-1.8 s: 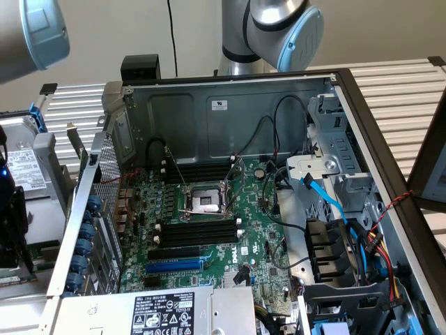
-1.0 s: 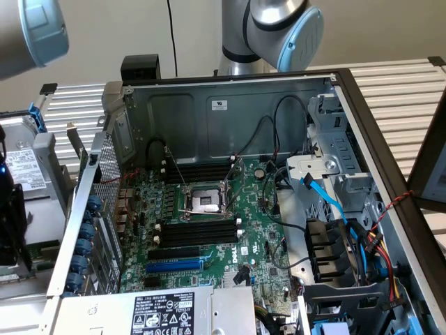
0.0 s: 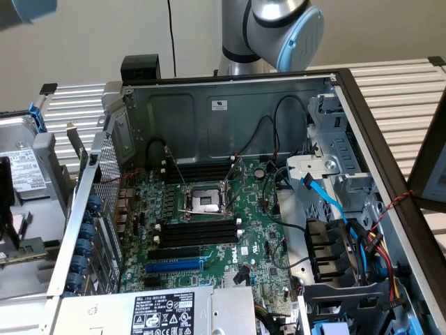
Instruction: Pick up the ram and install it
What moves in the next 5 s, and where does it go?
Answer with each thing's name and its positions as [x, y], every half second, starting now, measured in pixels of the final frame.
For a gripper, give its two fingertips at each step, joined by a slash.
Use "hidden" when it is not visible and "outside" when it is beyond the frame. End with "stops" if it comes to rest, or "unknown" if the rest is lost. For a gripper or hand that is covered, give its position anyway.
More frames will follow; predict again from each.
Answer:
green RAM stick: [1, 253] [0, 237] [0, 223] [0, 210] [0, 195] [0, 181] [0, 166] hidden hidden hidden hidden
black robot gripper: [13, 249]/[16, 244] [6, 236]/[8, 231] outside outside outside outside outside outside outside outside outside

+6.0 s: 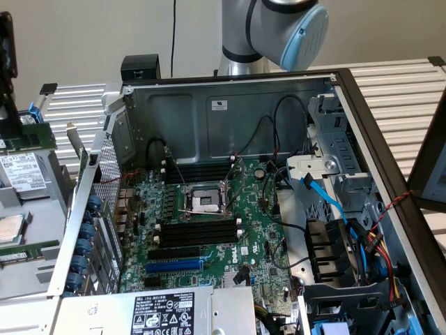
green RAM stick: [1, 141] [14, 140] [28, 140] [41, 139] [60, 138] [82, 136] [97, 136] [117, 135] [135, 134] [143, 134] [151, 134]
black robot gripper: [10, 137]/[14, 133] [25, 137]/[28, 132] [40, 136]/[43, 131] [55, 135]/[57, 130] [75, 134]/[77, 129] [97, 132]/[99, 128] [114, 132]/[116, 127] [134, 132]/[136, 127] [153, 131]/[154, 126] [160, 131]/[162, 126] [168, 131]/[169, 126]

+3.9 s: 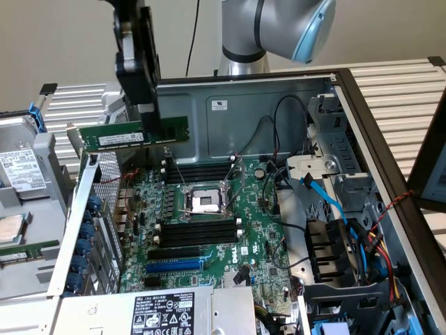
green RAM stick: [134, 134] [142, 134] [149, 134] [157, 134] [165, 133] [169, 136] [171, 140] [174, 146] [178, 152] [183, 158] [188, 164]
black robot gripper: [151, 131]/[153, 126] [159, 131]/[160, 126] [166, 131]/[167, 126] [174, 130]/[175, 125] [182, 130]/[182, 125] [186, 133]/[186, 128] [188, 138]/[188, 133] [191, 144]/[191, 139] [195, 150]/[195, 145] [199, 157]/[199, 152] [204, 162]/[204, 158]

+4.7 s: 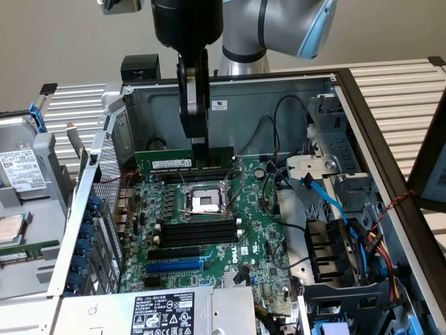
green RAM stick: [185, 161] [190, 166] [196, 171] [201, 176] [207, 181] [206, 185] [202, 189] [197, 193] [197, 193] [197, 194] [197, 198]
black robot gripper: [201, 159]/[201, 154] [206, 165]/[206, 160] [211, 170]/[211, 165] [216, 176]/[216, 171] [221, 181]/[221, 176] [220, 185]/[220, 180] [216, 188]/[216, 183] [209, 193]/[209, 188] [209, 192]/[209, 187] [209, 194]/[209, 189] [210, 198]/[210, 193]

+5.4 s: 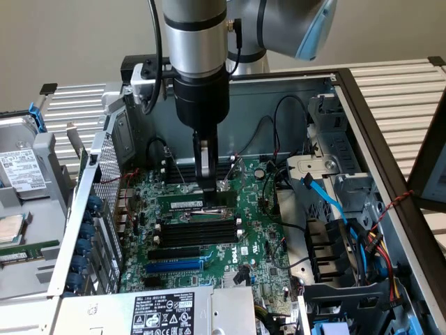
green RAM stick: [197, 202] [198, 208] [199, 213] [199, 216] [199, 219] [199, 222] [199, 224] [198, 225] stops
black robot gripper: [210, 201]/[210, 196] [210, 208]/[210, 203] [210, 213]/[210, 208] [210, 215]/[210, 210] [210, 218]/[210, 213] [210, 220]/[210, 215] [210, 222]/[210, 217] [210, 223]/[210, 219] stops

